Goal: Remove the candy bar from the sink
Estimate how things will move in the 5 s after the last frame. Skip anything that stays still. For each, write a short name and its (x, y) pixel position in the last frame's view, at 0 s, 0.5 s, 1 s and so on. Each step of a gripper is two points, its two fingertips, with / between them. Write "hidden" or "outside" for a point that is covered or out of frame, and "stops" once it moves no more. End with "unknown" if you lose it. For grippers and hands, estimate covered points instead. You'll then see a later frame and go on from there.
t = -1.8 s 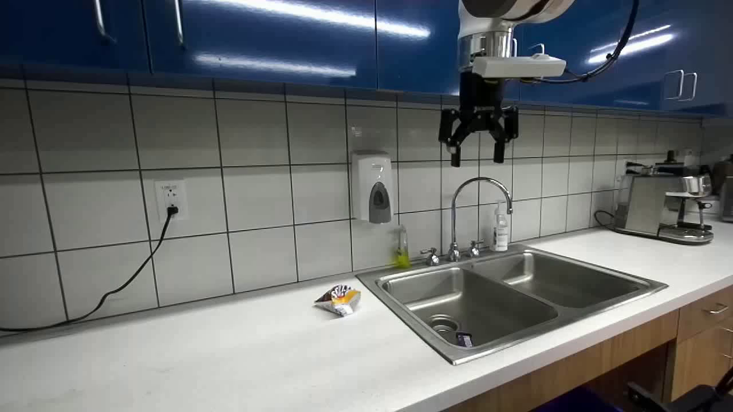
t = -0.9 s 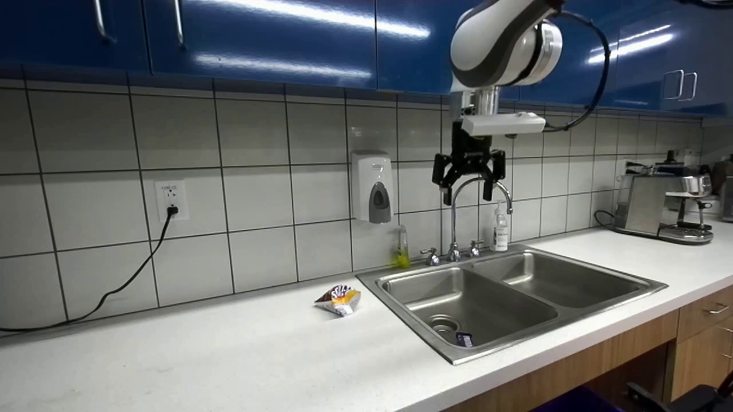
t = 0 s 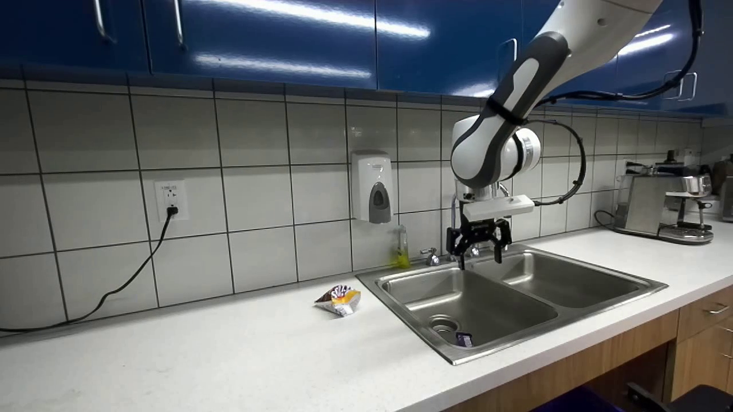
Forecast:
gripper: (496, 261)/(464, 268) (492, 289)/(459, 295) (485, 305)/(452, 309) (482, 316)/(451, 321) (485, 329)/(454, 334) (485, 331)/(454, 337) (485, 331)/(455, 337) (487, 334)/(457, 340) (488, 339)/(457, 345) (484, 344)/(453, 349) (483, 345)/(452, 349)

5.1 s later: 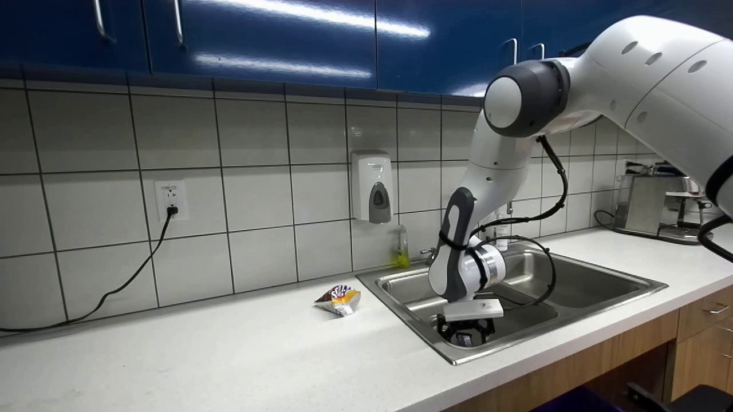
purple wrapped candy bar: (468, 348) (468, 348) (468, 348) (467, 347) (465, 336) (461, 320) (456, 312) (450, 308) (439, 311) (422, 319) (405, 326)
gripper: (483, 345)/(452, 349) (481, 346)/(451, 350) (473, 348)/(457, 350) (472, 348)/(458, 349) (467, 335)/(453, 337) (467, 319)/(454, 322) (461, 311)/(448, 315) (454, 307)/(441, 312) (446, 304)/(434, 310) (427, 310)/(417, 318) (403, 319)/(393, 327)

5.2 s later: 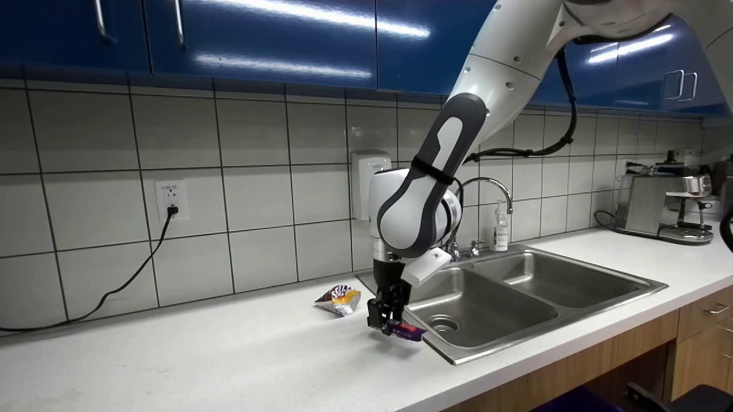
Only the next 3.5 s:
purple wrapped candy bar: (399, 330) (392, 347) stops
gripper: (396, 324)/(387, 334) (391, 337)/(382, 348) (396, 326)/(378, 347) (398, 316)/(380, 336) (407, 303)/(388, 321) (431, 295)/(408, 309) (463, 285)/(436, 297) (485, 280)/(456, 289)

